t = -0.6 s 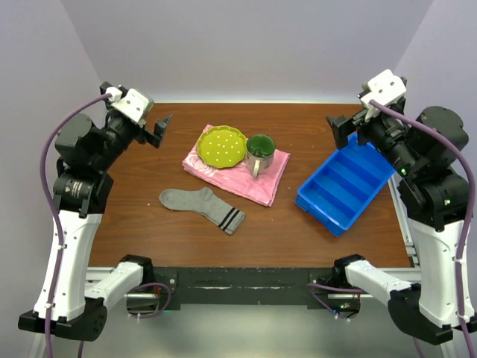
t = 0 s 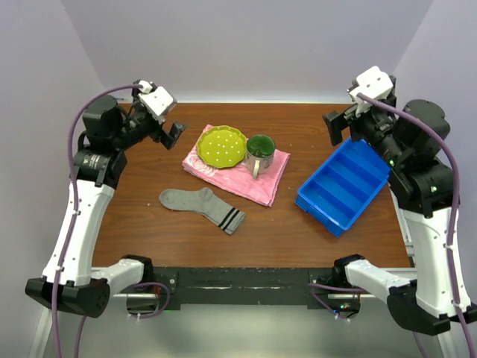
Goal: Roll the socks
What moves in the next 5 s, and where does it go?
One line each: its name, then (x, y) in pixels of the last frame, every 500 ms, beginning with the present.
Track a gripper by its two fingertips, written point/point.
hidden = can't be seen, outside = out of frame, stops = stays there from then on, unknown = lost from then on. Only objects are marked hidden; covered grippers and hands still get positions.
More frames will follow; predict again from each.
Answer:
pink folded cloth: (237, 167) (239, 164) (241, 161) (244, 159) (246, 156) (248, 153) (250, 150) (252, 147) (254, 145) (256, 142) (259, 139)
yellow-green dotted plate: (221, 146) (223, 143) (225, 141) (227, 138) (229, 135) (231, 133) (233, 130) (235, 127) (237, 125) (239, 122) (241, 119)
mug with green interior: (259, 154) (261, 151) (263, 148) (265, 145) (267, 142) (269, 139) (271, 136) (273, 133) (274, 130) (276, 127) (278, 124)
robot's left gripper: (164, 98)/(187, 123) (181, 134)/(197, 155) (201, 156)/(213, 175) (211, 152)/(222, 171) (219, 151)/(231, 169) (217, 166)/(228, 177) (207, 182)/(220, 194) (211, 182)/(225, 194) (219, 177)/(233, 188) (227, 174)/(242, 183) (240, 168)/(255, 175)
robot's right gripper: (325, 113)/(360, 91) (315, 124)/(345, 105) (311, 128)/(340, 109) (307, 140)/(334, 121) (308, 144)/(334, 126) (308, 145)/(334, 128) (307, 149)/(333, 131) (307, 150)/(333, 133) (308, 154)/(334, 136) (315, 146)/(343, 131) (322, 138)/(354, 124)

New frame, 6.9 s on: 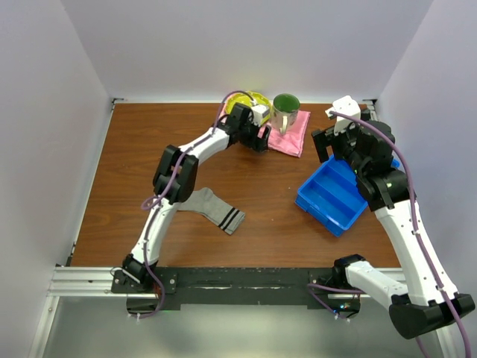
grey striped sock: (204, 206) (204, 206) (204, 206) (204, 206) (204, 206) (204, 206) (204, 206) (204, 206) (204, 206) (203, 205) (201, 190)
robot's left gripper: (253, 141)/(268, 149) (273, 144)/(288, 154) (278, 139)/(294, 147) (280, 136)/(296, 143) (280, 137)/(296, 145) (268, 161)/(281, 172) (192, 143)/(211, 157) (153, 171)/(173, 179) (157, 192)/(172, 197) (162, 197)/(165, 197) (164, 173)/(164, 173)
robot's right gripper: (319, 139)/(350, 125) (319, 139)/(350, 125) (320, 139)/(350, 125) (321, 139)/(351, 126) (321, 139)/(351, 126) (315, 143)/(343, 127) (304, 155)/(327, 134) (303, 159)/(325, 137) stops

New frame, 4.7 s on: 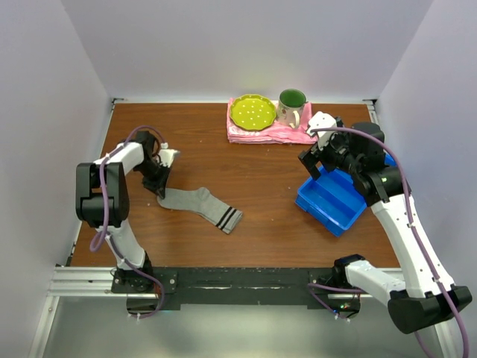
grey striped sock: (202, 205) (200, 182) (204, 177) (210, 177) stops
robot's left gripper: (163, 196)/(163, 196) (174, 156)/(174, 156) (187, 132)/(202, 148) (161, 134)/(178, 152) (166, 174)/(180, 191) (140, 167)/(159, 180) (139, 170)/(158, 182) (139, 170)/(158, 182) (141, 171)/(159, 183) (150, 174)/(165, 189) (182, 164)/(185, 189)
robot's right gripper: (303, 160)/(324, 138) (303, 160)/(325, 138) (301, 160)/(322, 138) (268, 182)/(280, 156) (226, 203)/(231, 182) (207, 208)/(209, 189) (203, 205)/(205, 193) (201, 199)/(201, 198) (200, 196)/(200, 196) (195, 201)/(200, 182) (223, 172)/(232, 153)

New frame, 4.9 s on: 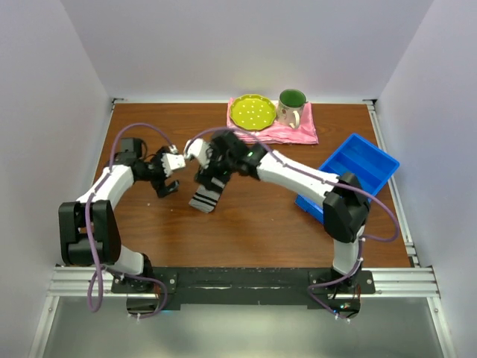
grey striped sock: (212, 177) (212, 177) (212, 177) (215, 174) (216, 173) (221, 178) (225, 184) stops
robot's left gripper: (171, 166)/(178, 189) (197, 171)/(193, 195) (200, 187)/(191, 209) (200, 190)/(195, 200) (201, 197)/(199, 201) (207, 202)/(207, 202) (220, 215)/(220, 215) stops
robot's right gripper: (208, 187)/(214, 166) (245, 165)/(255, 146) (250, 165)/(261, 146) (252, 165)/(263, 145) (253, 162)/(264, 142) (262, 162)/(272, 138) (266, 211)/(266, 184) (247, 229)/(242, 205) (235, 223)/(230, 200) (232, 219)/(229, 205) (230, 215)/(230, 214)

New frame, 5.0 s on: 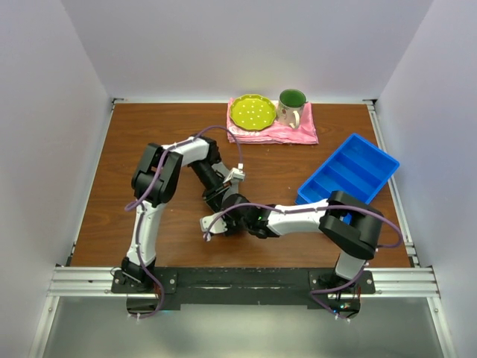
grey striped sock: (227, 186) (229, 186) (226, 184) (224, 182) (222, 181) (222, 182) (223, 183) (223, 181) (224, 181) (227, 178) (231, 177)
robot's left gripper: (221, 214)/(221, 215) (221, 201)/(219, 210) (211, 177)/(210, 193) (196, 178)/(194, 200) (194, 185)/(191, 209) (198, 194)/(194, 219) (209, 198)/(203, 221) (216, 196)/(211, 219) (224, 196)/(220, 211) (224, 204)/(224, 205) (224, 207)/(224, 208)
robot's right gripper: (230, 215)/(230, 214) (229, 215)/(229, 214) (229, 214)/(229, 213) (228, 206)/(228, 205) (227, 211)/(226, 210) (226, 213)/(226, 212) (225, 211)/(225, 211) (226, 209)/(226, 208) (227, 208)/(227, 208) (228, 207)/(228, 207) (236, 199)/(237, 187)

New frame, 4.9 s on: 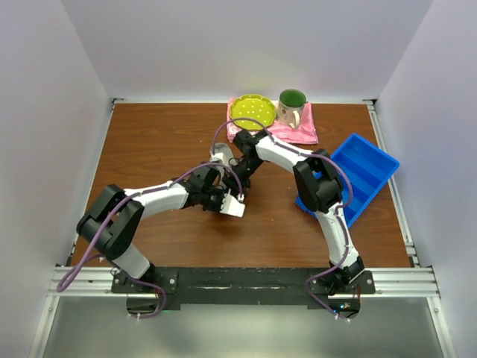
grey striped sock: (230, 175) (235, 184) (238, 190) (239, 191) (239, 191) (239, 191) (239, 191) (239, 191) (236, 191) (232, 188) (228, 187)
robot's left gripper: (224, 205)/(224, 206) (227, 214)/(226, 215) (234, 219)/(234, 220) (237, 221)/(237, 221) (238, 221)/(238, 221) (239, 221)/(239, 221) (239, 221)/(239, 221) (237, 214)/(237, 218) (213, 193)/(213, 200) (202, 196)/(201, 205) (200, 198)/(199, 208)
robot's right gripper: (232, 206)/(232, 196) (265, 182)/(272, 162) (286, 198)/(295, 174) (270, 220)/(272, 195) (254, 226)/(252, 202) (245, 227)/(243, 208) (244, 221)/(243, 217) (243, 221)/(243, 220) (240, 221)/(240, 220) (236, 218)/(236, 218) (233, 216)/(233, 215)

